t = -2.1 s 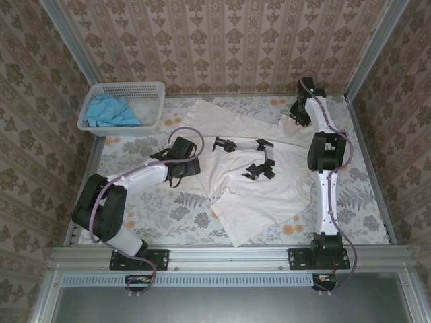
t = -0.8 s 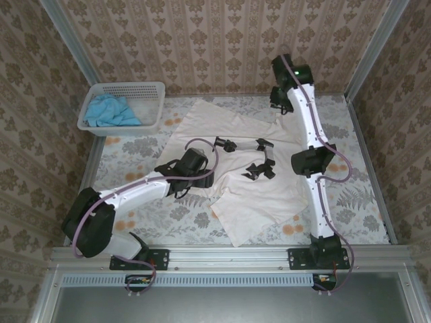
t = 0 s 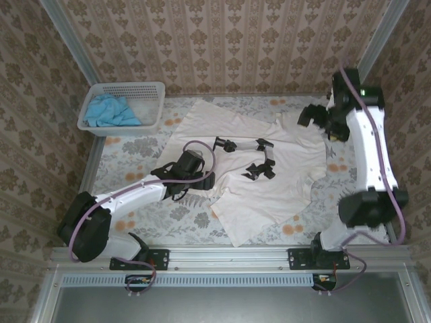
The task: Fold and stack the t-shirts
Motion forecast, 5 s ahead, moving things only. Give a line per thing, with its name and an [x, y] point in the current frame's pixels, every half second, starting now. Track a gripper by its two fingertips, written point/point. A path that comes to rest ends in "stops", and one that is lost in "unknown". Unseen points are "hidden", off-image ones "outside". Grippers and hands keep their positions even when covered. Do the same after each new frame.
robot's left gripper: [187, 175]/[209, 178] [185, 178]/[205, 179] [168, 183]/[184, 179] [166, 184]/[181, 179] [165, 184]/[182, 179] [195, 134]/[203, 133] [219, 108]/[220, 108] [215, 111]/[216, 111] [198, 112]/[199, 112] [187, 110]/[190, 108] [189, 99]/[205, 95]
robot's right gripper: [304, 125]/[330, 136] [305, 170]/[314, 179] [307, 171]/[311, 176] [314, 156]/[320, 162] [323, 148]/[332, 159] [304, 135]/[313, 144] [301, 144]/[310, 154] [307, 131]/[316, 141] [305, 125]/[314, 133] [291, 118]/[301, 125] [293, 107]/[309, 117]

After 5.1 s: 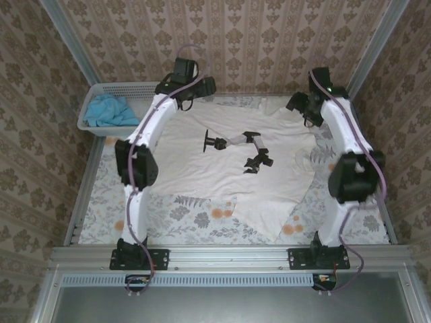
robot's left gripper: [192, 91]/[210, 87] [169, 157]/[182, 155] [138, 198]/[147, 192] [133, 197]/[139, 191] [135, 188]/[140, 183] [137, 188]/[141, 183] [138, 185]/[139, 184] [140, 183]/[140, 183] [142, 183]/[142, 183] [136, 190]/[136, 190] [134, 191]/[134, 191]
robot's right gripper: [293, 108]/[312, 120] [273, 182]/[286, 189] [263, 227]/[274, 229] [268, 233]/[280, 235] [265, 233]/[277, 235] [264, 235]/[276, 237] [267, 238]/[279, 240] [273, 239]/[279, 240] [275, 234]/[275, 234] [288, 222]/[289, 222] [288, 211]/[288, 211]

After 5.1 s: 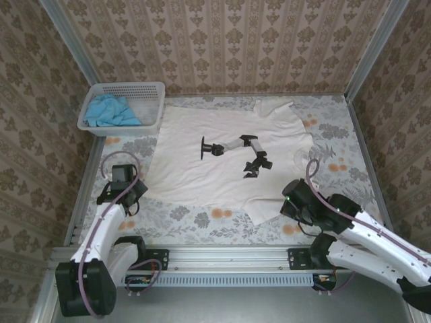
white printed t-shirt: [232, 159] [229, 149] [230, 146] [231, 145] [232, 145] [231, 145] [230, 147] [232, 153] [234, 158] stops
robot's left gripper: [135, 189]/[135, 189] [140, 164]/[140, 164] [150, 151]/[150, 151] [151, 151]/[153, 150] [149, 142]/[162, 134] [171, 162]/[178, 160] [165, 165]/[173, 162] [162, 186]/[170, 183] [151, 185]/[164, 179] [236, 161]/[248, 167] [264, 182]/[274, 192]
robot's right gripper: [288, 206]/[288, 207] [294, 175]/[295, 176] [301, 167]/[301, 167] [301, 164]/[301, 165] [303, 150]/[309, 158] [283, 186]/[285, 187] [286, 191]/[292, 195] [294, 193]/[299, 198] [299, 189]/[309, 198] [293, 171]/[302, 180] [295, 175]/[303, 184]

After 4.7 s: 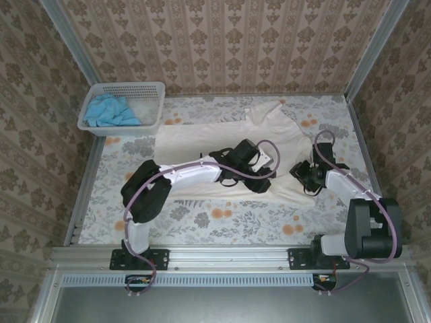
robot's left gripper: [256, 176]/[267, 186] [268, 187]/[276, 197] [269, 191]/[272, 200] [270, 192]/[271, 196] [269, 194]/[270, 196] [269, 191]/[269, 191] [266, 184]/[266, 184] [261, 170]/[261, 170] [244, 157]/[251, 161] [194, 146]/[203, 146] [177, 186]/[184, 185]
robot's right gripper: [293, 174]/[301, 182] [295, 175]/[302, 184] [296, 175]/[303, 185] [296, 175]/[303, 185] [296, 175]/[303, 185] [298, 175]/[305, 185] [297, 184]/[303, 191] [297, 186]/[302, 192] [298, 184]/[305, 191] [282, 175]/[291, 181] [264, 188]/[272, 192]

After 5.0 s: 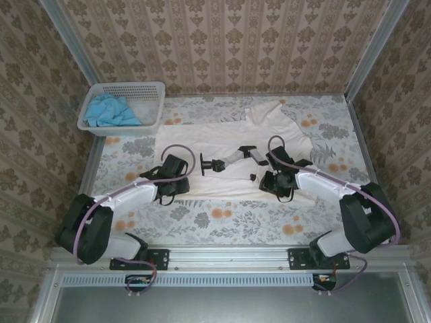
white printed t-shirt: [234, 158] [234, 159] [237, 164] [238, 166] [238, 167] [235, 171] stops
robot's left gripper: [178, 186]/[184, 185] [160, 197]/[167, 195] [154, 203]/[161, 200] [183, 188]/[185, 188] [186, 197]/[187, 196] [174, 205]/[177, 204] [159, 158]/[171, 153] [145, 153]/[156, 144] [142, 153]/[151, 144] [145, 153]/[154, 144] [147, 151]/[156, 143]
robot's right gripper: [264, 188]/[272, 192] [268, 193]/[277, 197] [269, 198]/[279, 203] [270, 201]/[274, 204] [267, 206]/[268, 207] [269, 213]/[270, 214] [272, 154]/[283, 164] [279, 91]/[291, 98] [274, 104]/[284, 107] [272, 105]/[277, 108] [272, 107]/[274, 108]

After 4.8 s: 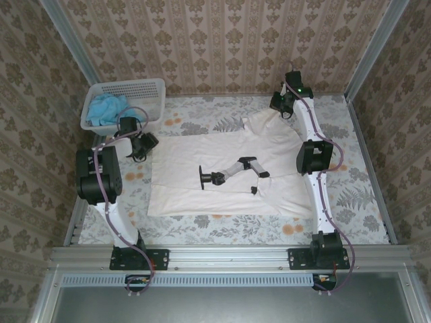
white printed t-shirt: [235, 171] [235, 171] [235, 171] [235, 171] [235, 171] [234, 173] [233, 175] [232, 177] stops
robot's left gripper: [146, 151]/[155, 143] [149, 152]/[160, 143] [150, 143]/[165, 134] [163, 156]/[179, 149] [177, 166]/[194, 163] [159, 170]/[175, 163] [157, 159]/[172, 150] [165, 149]/[179, 140] [167, 149]/[183, 139] [166, 149]/[181, 139] [168, 145]/[180, 137]
robot's right gripper: [272, 106]/[274, 107] [271, 108]/[280, 111] [274, 109]/[279, 111] [274, 111]/[274, 111] [276, 109]/[276, 109] [269, 117]/[269, 117] [277, 124]/[278, 124] [275, 169]/[276, 169] [278, 178]/[279, 179] [287, 181]/[287, 181] [286, 181]/[286, 182]

